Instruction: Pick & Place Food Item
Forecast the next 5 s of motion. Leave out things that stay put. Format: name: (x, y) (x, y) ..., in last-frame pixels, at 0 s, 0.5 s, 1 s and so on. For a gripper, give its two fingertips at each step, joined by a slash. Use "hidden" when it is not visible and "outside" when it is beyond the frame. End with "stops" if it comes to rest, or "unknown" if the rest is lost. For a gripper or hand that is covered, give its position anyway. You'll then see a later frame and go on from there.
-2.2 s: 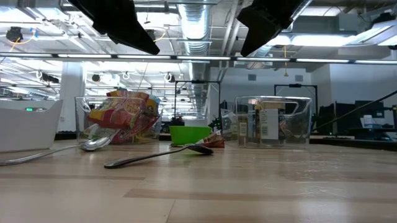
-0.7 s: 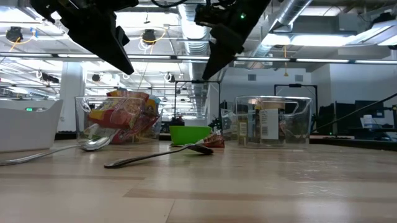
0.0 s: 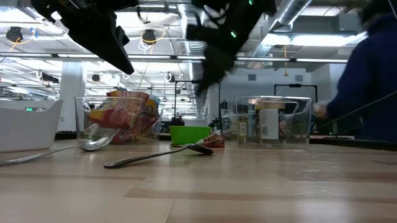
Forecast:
robot's right gripper: (197, 95)/(197, 95) (198, 116)/(198, 116) (206, 122)/(205, 119) (211, 144)/(207, 136) (210, 141)/(207, 134) (209, 144)/(206, 138) (207, 141)/(206, 139) (199, 134)/(199, 134) (204, 139)/(204, 139) (199, 138)/(199, 138) (183, 136)/(183, 135)

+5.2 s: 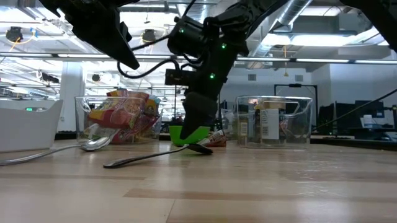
robot's right gripper: (181, 137)/(182, 135) (180, 137)/(183, 134) (174, 135)/(178, 133) (174, 137)/(178, 133) (179, 147)/(183, 143) (183, 148)/(185, 145) (184, 147)/(184, 147) (182, 139)/(182, 139) (182, 140)/(185, 138) (178, 140)/(187, 139) (175, 147)/(185, 147)

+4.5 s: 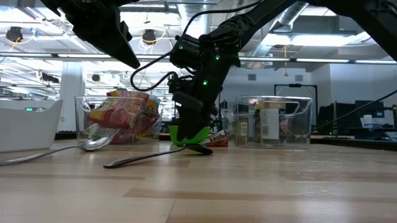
orange taco mix pouch: (212, 140) (212, 140) (212, 140) (212, 140) (210, 140) (208, 139) (206, 139) (206, 134) (215, 125) (228, 115) (249, 111)
robot's left gripper: (137, 66)/(137, 66) (137, 66)/(137, 66) (138, 65)/(138, 65) (138, 65)/(138, 65) (138, 65)/(138, 65) (138, 65)/(138, 65) (138, 65)/(138, 65) (138, 65)/(138, 65) (138, 65)/(138, 65) (139, 63)/(139, 63) (124, 63)/(124, 63)
robot's right gripper: (178, 140)/(187, 139) (175, 147)/(185, 147) (181, 150)/(190, 149) (183, 151)/(190, 150) (186, 151)/(188, 150) (184, 148)/(184, 148) (192, 140)/(192, 140) (197, 128)/(197, 128) (212, 115)/(212, 115) (231, 105)/(231, 105) (242, 101)/(242, 101)

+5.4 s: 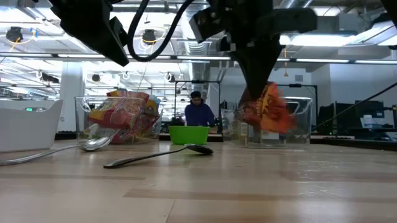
orange taco mix pouch: (266, 108) (298, 108) (302, 110) (300, 81) (298, 53) (296, 21) (288, 1) (271, 1) (254, 1) (255, 24) (254, 49)
robot's left gripper: (126, 63)/(126, 63) (136, 61)/(136, 61) (149, 56)/(149, 56) (157, 50)/(157, 50) (157, 50)/(157, 50) (157, 50)/(157, 50) (159, 47)/(159, 47) (160, 47)/(160, 47) (160, 46)/(160, 46) stops
robot's right gripper: (256, 96)/(256, 96) (268, 92)/(268, 92) (270, 93)/(270, 93) (277, 90)/(277, 90) (278, 49)/(278, 49) outside outside outside outside outside (251, 29)/(251, 29)

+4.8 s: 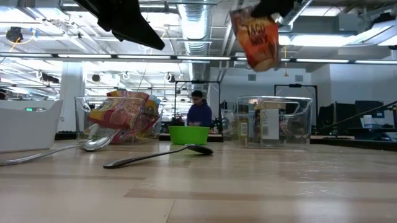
orange taco mix pouch: (256, 38) (251, 66) (253, 87) (257, 103) (260, 113) (262, 115) (262, 115) (266, 118) (270, 121) stops
robot's right gripper: (253, 16)/(253, 16) (248, 46)/(248, 46) (249, 70)/(249, 70) (255, 85)/(255, 85) (256, 91)/(256, 91) (259, 95)/(259, 95) (259, 94)/(259, 94) (258, 94)/(260, 95) (257, 93)/(260, 95) (246, 73)/(250, 76) (244, 58)/(245, 59)

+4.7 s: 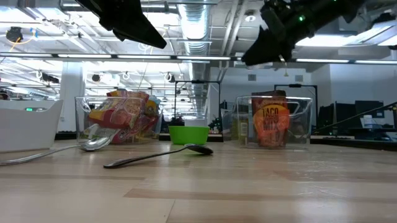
robot's left gripper: (165, 45)/(165, 45) (165, 45)/(165, 45) (169, 39)/(169, 39) (176, 13)/(176, 13) (176, 7)/(176, 7) (176, 8)/(176, 8) (176, 8)/(176, 8) (176, 8)/(176, 8) (176, 8)/(176, 8) (176, 8)/(176, 8) (183, 11)/(183, 11)
robot's right gripper: (241, 61)/(245, 64) (246, 53)/(246, 53) (252, 48)/(252, 49) (258, 60)/(258, 60) (259, 43)/(259, 43) (279, 62)/(279, 62) (300, 25)/(300, 25) outside outside (318, 2)/(318, 2) (315, 24)/(315, 24)

